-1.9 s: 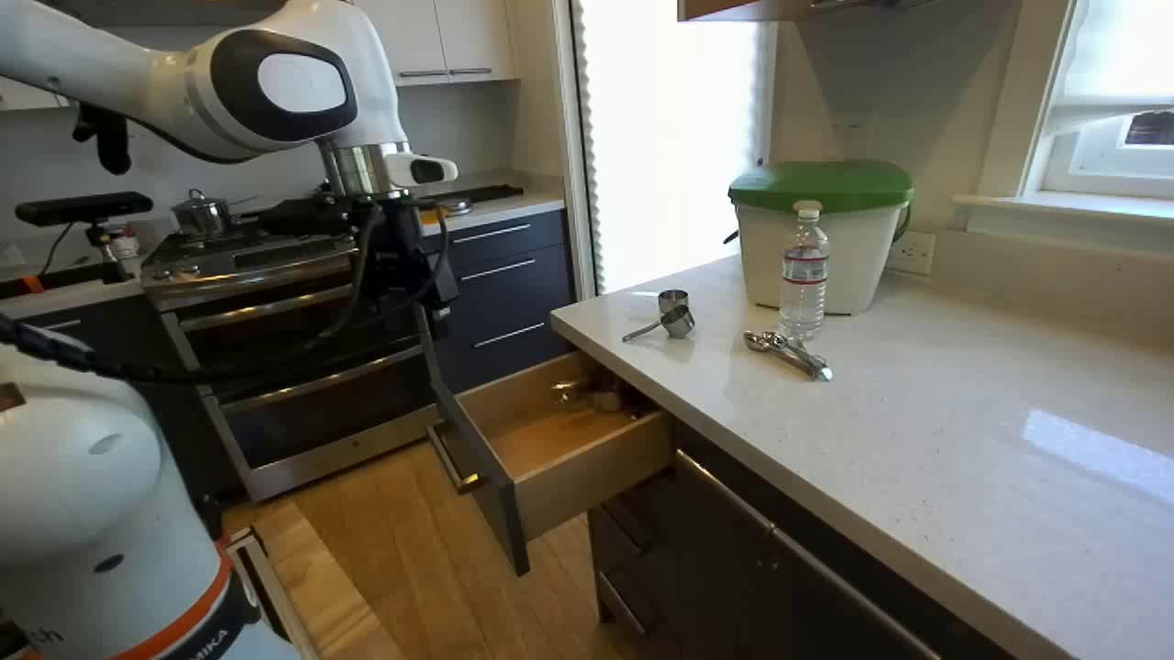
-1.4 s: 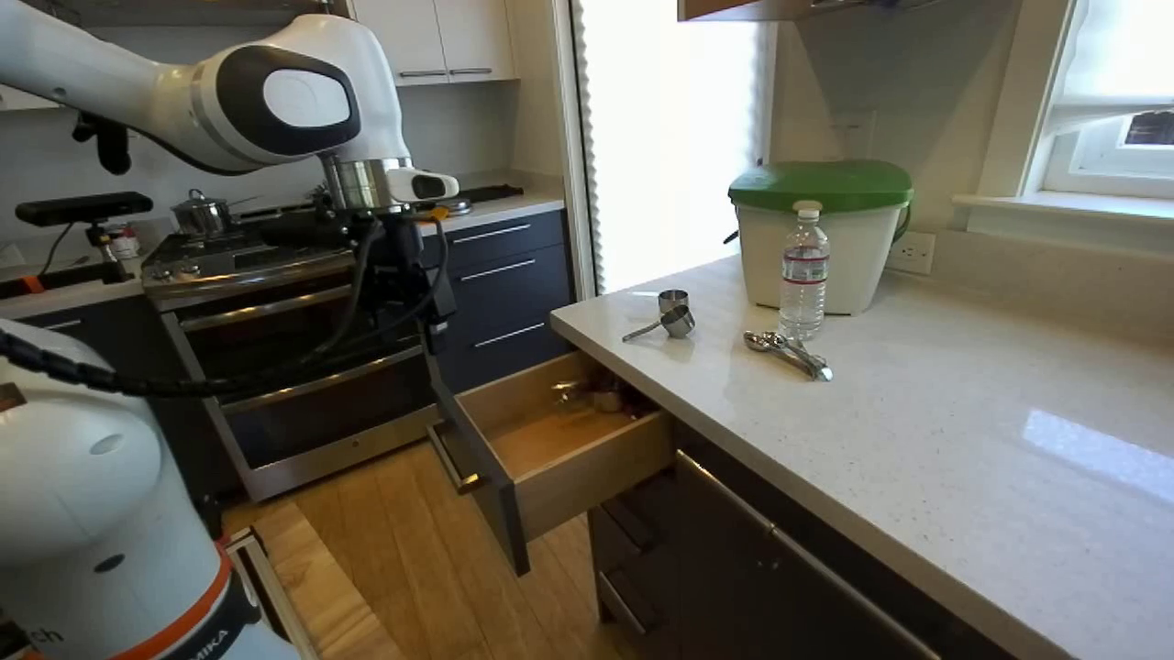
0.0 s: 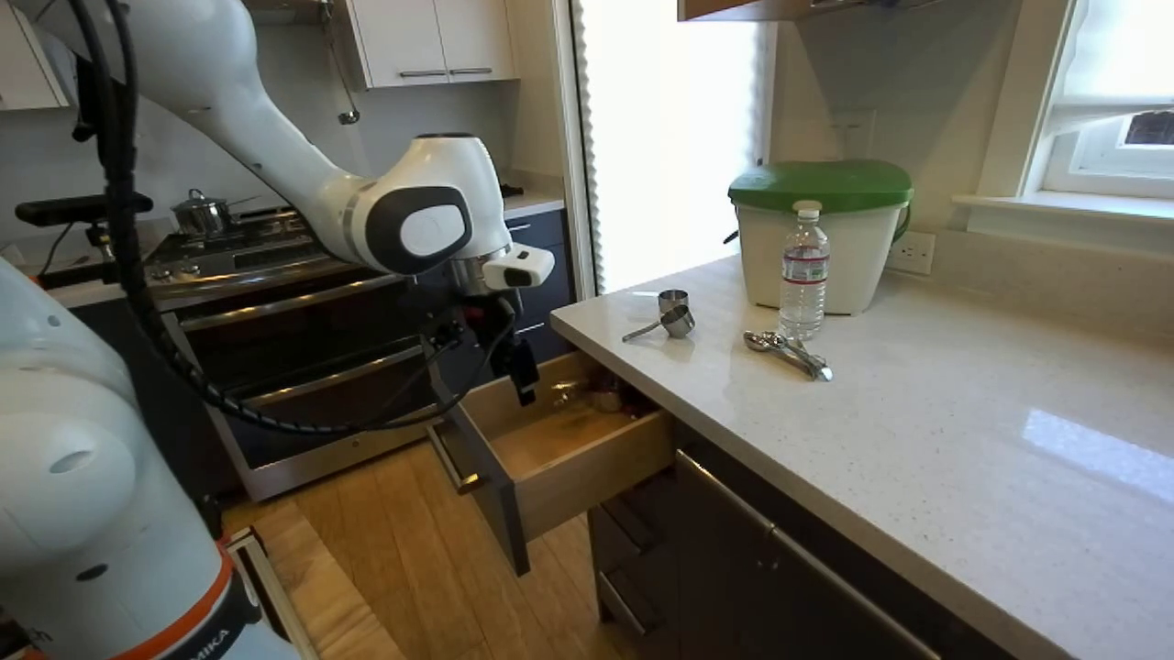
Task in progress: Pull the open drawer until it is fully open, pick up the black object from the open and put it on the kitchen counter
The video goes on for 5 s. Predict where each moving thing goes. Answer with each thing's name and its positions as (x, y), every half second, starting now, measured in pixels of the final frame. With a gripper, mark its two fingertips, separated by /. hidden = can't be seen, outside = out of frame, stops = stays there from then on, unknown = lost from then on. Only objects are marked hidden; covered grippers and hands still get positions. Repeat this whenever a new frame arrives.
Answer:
wooden drawer with dark front: (552, 449) (552, 449) (552, 449) (552, 449) (536, 455) (520, 462) (514, 466) (508, 469) stops
nested steel measuring cups: (594, 394) (594, 394) (594, 394) (594, 394) (579, 400) (561, 407) (554, 410) (548, 412) stops
gripper: (529, 402)/(503, 377) (522, 417)/(495, 395) (518, 435)/(492, 410) (508, 462)/(486, 432) (485, 476)/(464, 444) (458, 494)/(437, 461) (443, 498)/(423, 463) (425, 497)/(407, 460) (464, 478)/(441, 444) (532, 424)/(505, 396) (535, 424)/(507, 396)

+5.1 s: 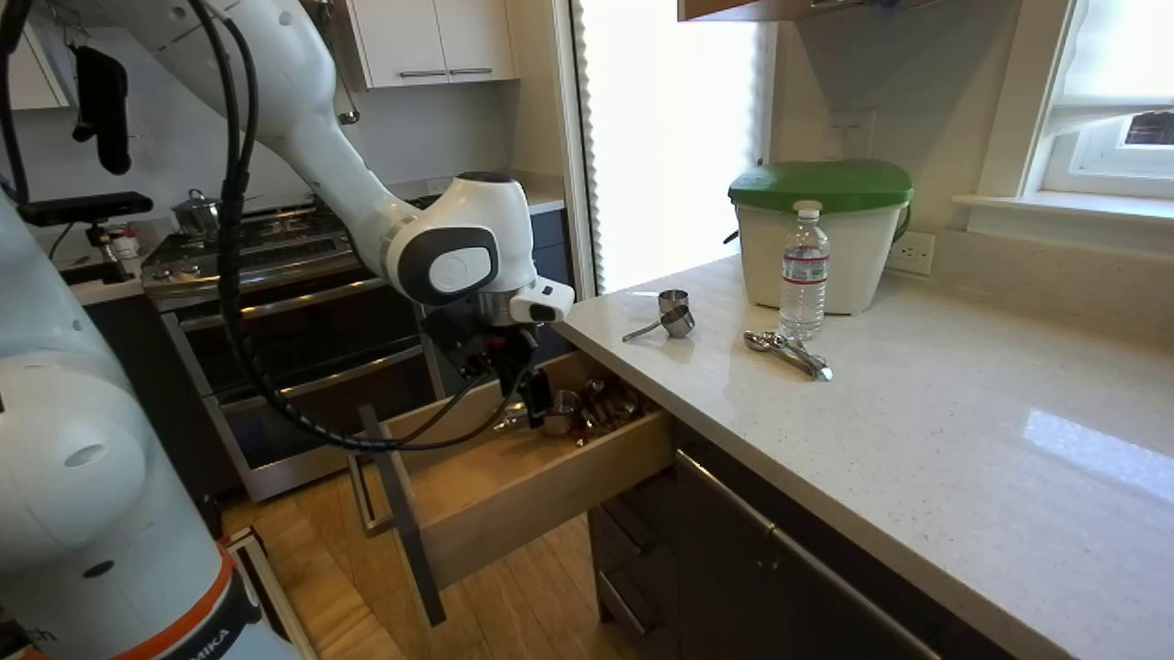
gripper: (537, 424)/(509, 396) (569, 434)/(553, 415) (581, 449)/(581, 448) (594, 448)/(594, 448) (608, 445)/(608, 445) (609, 445)/(609, 445) (598, 448)/(598, 448) (571, 458)/(571, 458) (546, 463)/(546, 463) (553, 451)/(553, 451) (559, 435)/(559, 435)

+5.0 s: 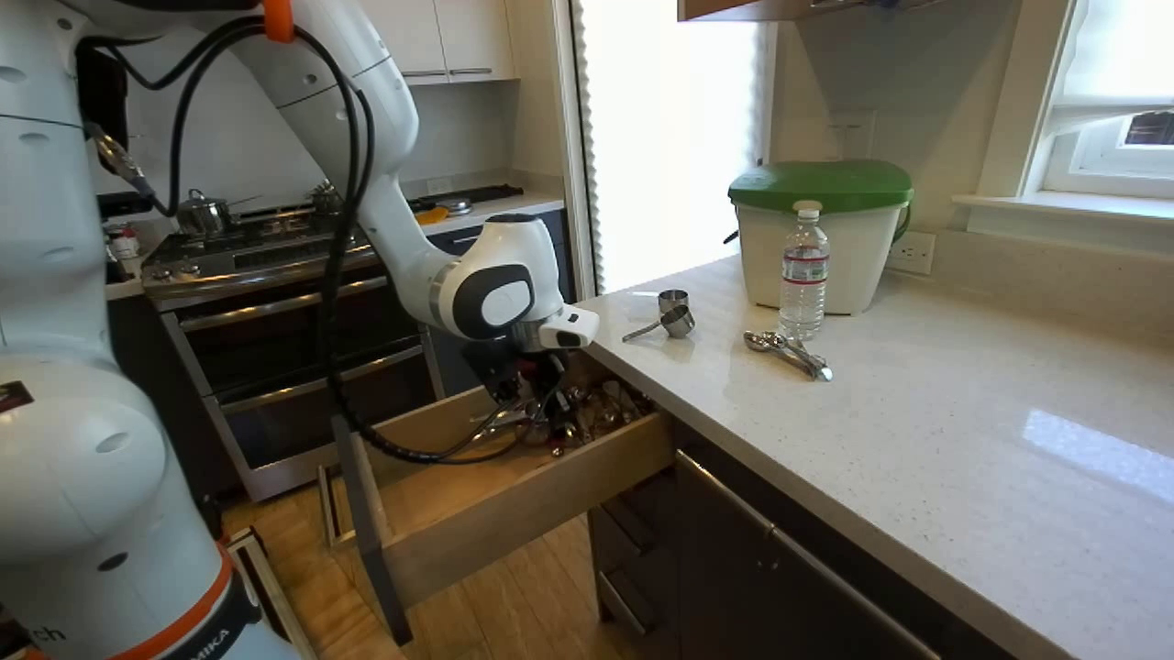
gripper: (559, 435)/(559, 435) (562, 455)/(557, 447) (569, 461)/(550, 434) (563, 461)/(538, 426) (545, 465)/(525, 430) (541, 454)/(522, 427) (541, 446)/(523, 422) (538, 444)/(524, 425) (536, 447)/(529, 438) (541, 455)/(534, 447) (550, 467)/(544, 460)

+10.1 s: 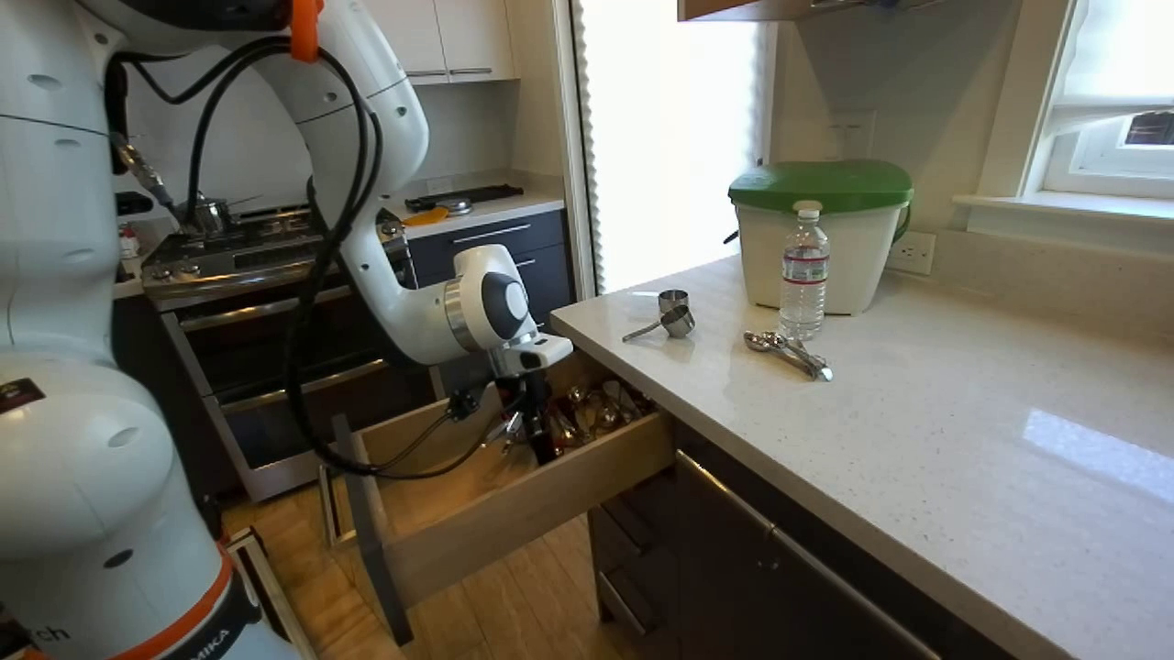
gripper: (557, 482)/(552, 470) (559, 476)/(556, 471) (535, 468)/(532, 465) (512, 462)/(508, 458) (512, 463)/(509, 458) (505, 465)/(501, 461) (505, 462)/(501, 455) (517, 473)/(503, 453) (533, 486)/(515, 459) (537, 488)/(526, 470) (538, 476)/(527, 459)

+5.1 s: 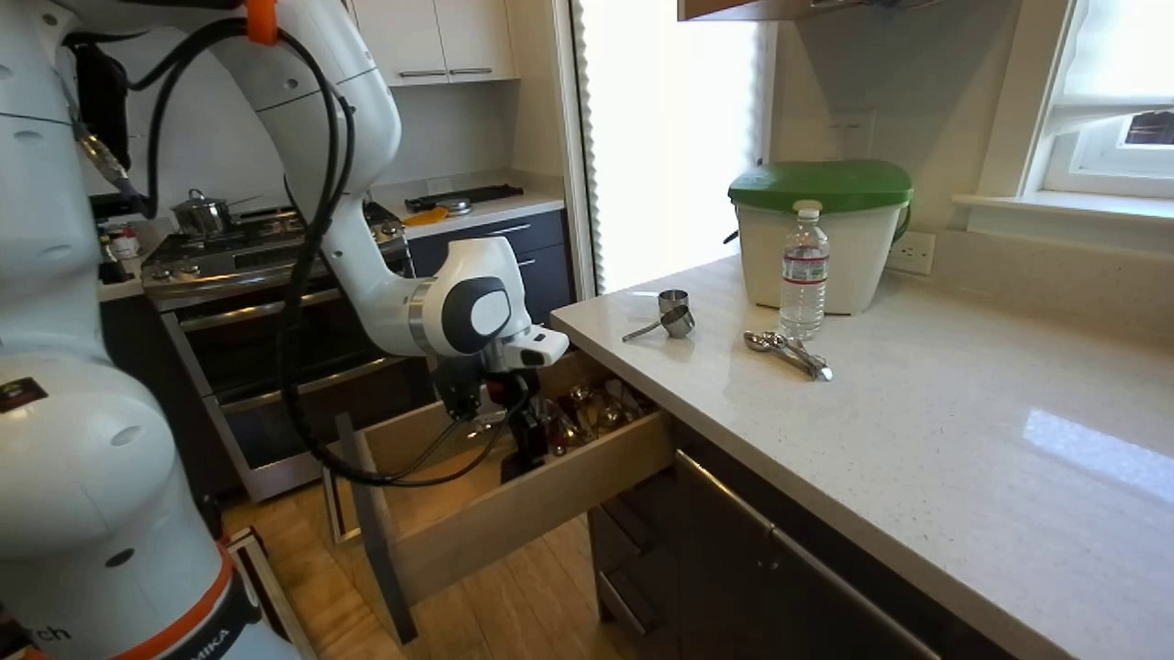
small black object: (519, 466) (531, 414) (545, 347) (557, 311) (568, 288) (580, 276) (593, 285) (605, 300) (613, 309) stops
gripper: (539, 471)/(527, 454) (548, 419)/(533, 402) (556, 348)/(537, 331) (557, 341)/(538, 325) (584, 274)/(561, 264) (605, 276)/(582, 273) (612, 281)/(589, 282) (619, 296)/(595, 296) (629, 297)/(600, 299) (633, 286)/(596, 287) (628, 266)/(592, 260)

